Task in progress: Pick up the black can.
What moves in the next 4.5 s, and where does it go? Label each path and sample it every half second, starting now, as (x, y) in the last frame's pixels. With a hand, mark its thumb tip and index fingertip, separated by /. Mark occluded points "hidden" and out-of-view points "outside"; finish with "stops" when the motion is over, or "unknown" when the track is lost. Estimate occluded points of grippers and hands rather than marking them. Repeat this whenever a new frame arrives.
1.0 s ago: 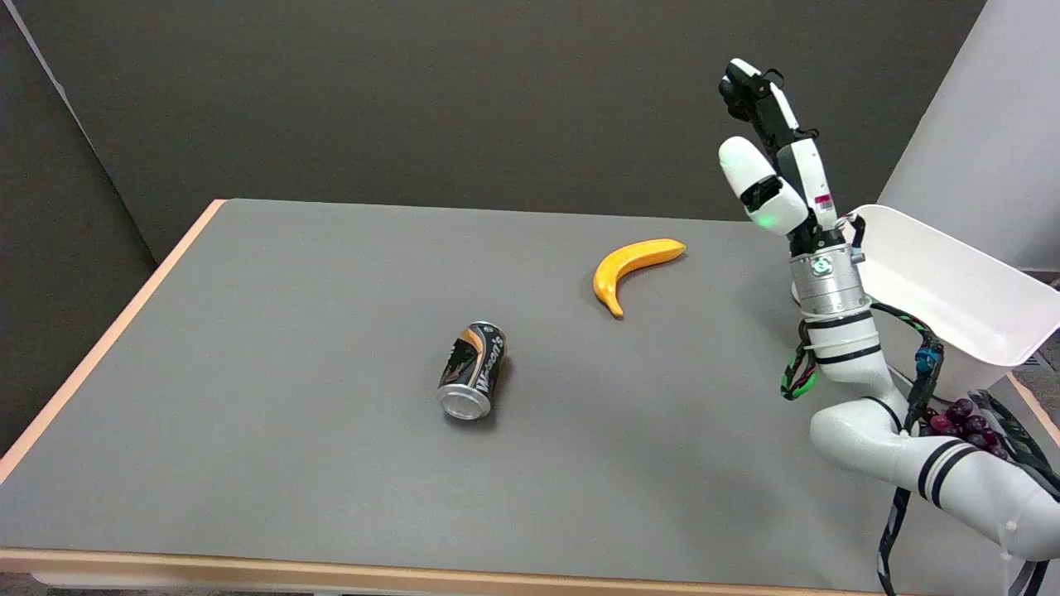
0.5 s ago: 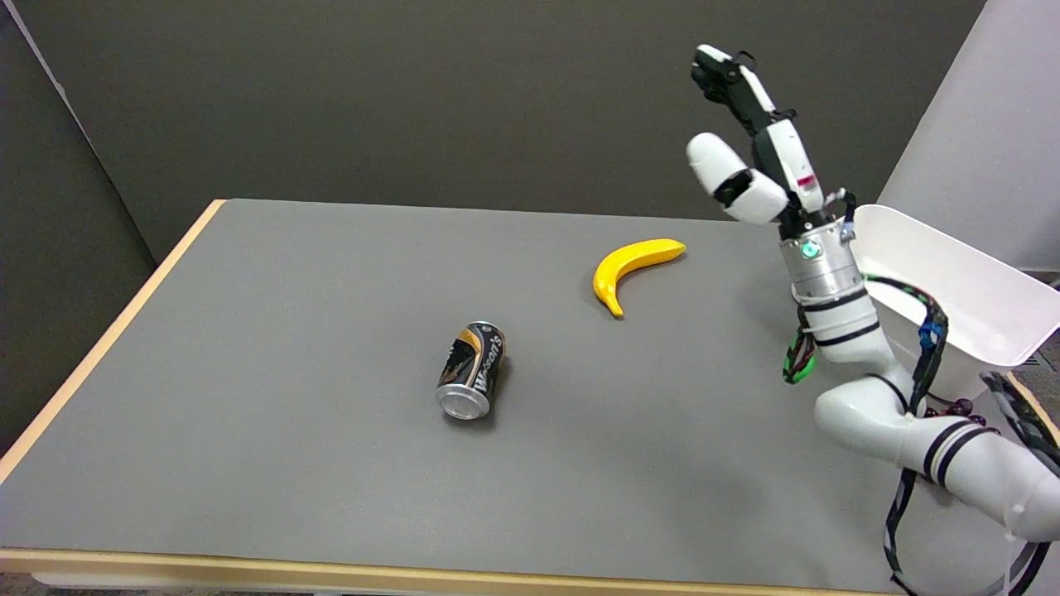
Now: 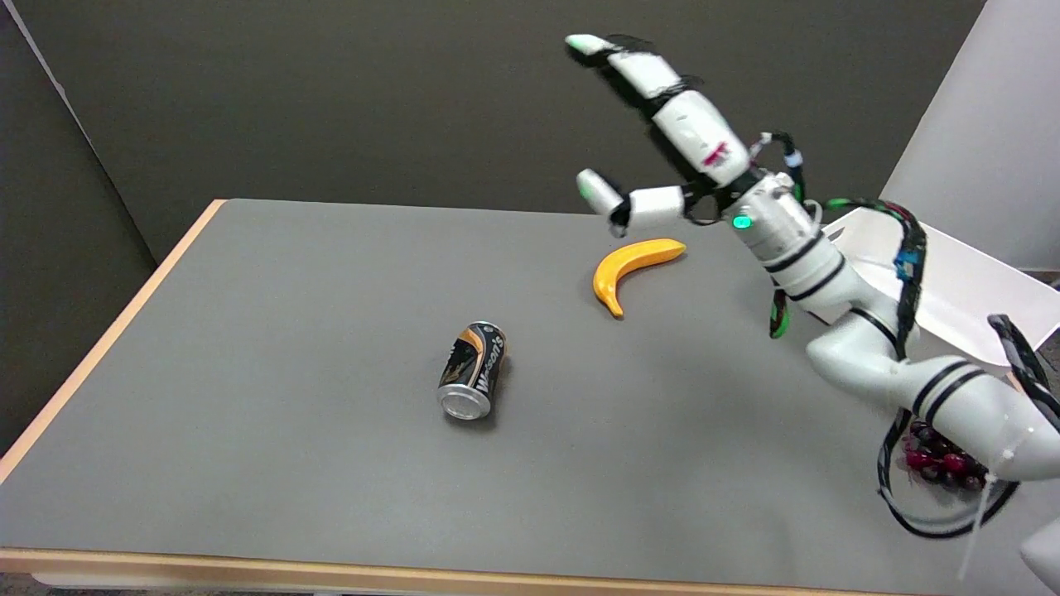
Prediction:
white five-fingered robot hand: (583, 174)/(568, 43) (505, 276)/(427, 144) (528, 324)/(422, 243) (530, 361)/(419, 297) (521, 380)/(415, 319) (502, 389)/(398, 328) (479, 390)/(376, 335) (462, 392)/(361, 349) (450, 394)/(396, 377) (449, 392)/(402, 377)

